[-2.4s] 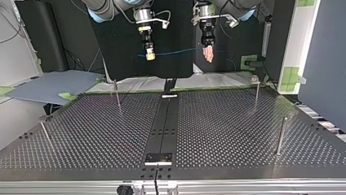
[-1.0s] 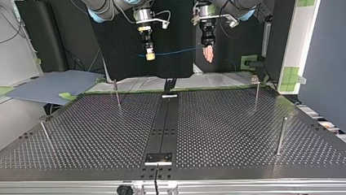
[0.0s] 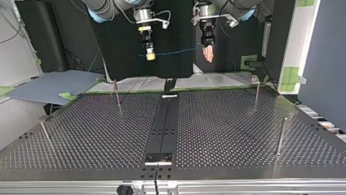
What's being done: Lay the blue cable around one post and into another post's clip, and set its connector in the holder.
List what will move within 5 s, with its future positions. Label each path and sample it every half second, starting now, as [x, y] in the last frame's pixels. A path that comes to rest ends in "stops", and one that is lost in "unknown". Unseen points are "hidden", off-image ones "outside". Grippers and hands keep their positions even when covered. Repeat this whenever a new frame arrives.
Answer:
blue cable with connector: [192, 49] [192, 36] [193, 42] [193, 49] [194, 58] [198, 67] [206, 73] [215, 77] [224, 83] [233, 91] [242, 99]
robot's left gripper: [208, 52] [206, 37] [208, 36] [214, 39] [213, 55] [225, 62] [238, 71] [255, 82] [268, 89] [278, 102] [292, 118]
robot's right gripper: [151, 56] [150, 43] [150, 43] [150, 52] [150, 69] [153, 79] [162, 84] [176, 86] [185, 87] [190, 92] [195, 96]

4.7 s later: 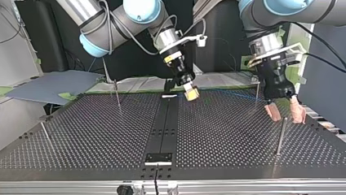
blue cable with connector: [237, 95] [245, 103] [254, 110] [259, 116] [255, 119] [242, 120] [228, 118] [217, 117] [207, 115] [200, 113] [201, 107]
robot's left gripper: [283, 110] [298, 122] [318, 133] [327, 137] [317, 142] [305, 135] [285, 127] [281, 126] [280, 126] stops
robot's right gripper: [191, 93] [198, 98] [206, 106] [209, 109] [207, 113] [187, 113] [165, 104] [143, 100] [114, 94] [99, 86] [96, 72]

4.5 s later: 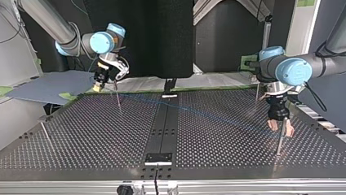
blue cable with connector: [200, 113] [201, 107] [202, 102] [203, 96] [203, 90] [203, 86] [203, 84] [202, 86] [202, 88] stops
robot's right gripper: [99, 86] [96, 72] [94, 57] [89, 63] [99, 59] [99, 61] [98, 66] [85, 74] [84, 77] [88, 76] [88, 76]

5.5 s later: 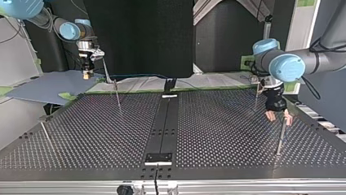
blue cable with connector: [203, 90] [206, 92] [209, 93] stops
robot's left gripper: [278, 116] [289, 102] [309, 111] [322, 126] [316, 124] [308, 113] [302, 106] stops

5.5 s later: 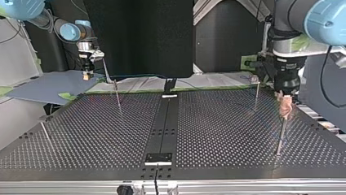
robot's left gripper: [284, 98] [241, 87] [223, 71] [204, 67] [176, 67] [155, 62] [132, 53] [129, 49] [128, 57] [135, 59] [138, 62]

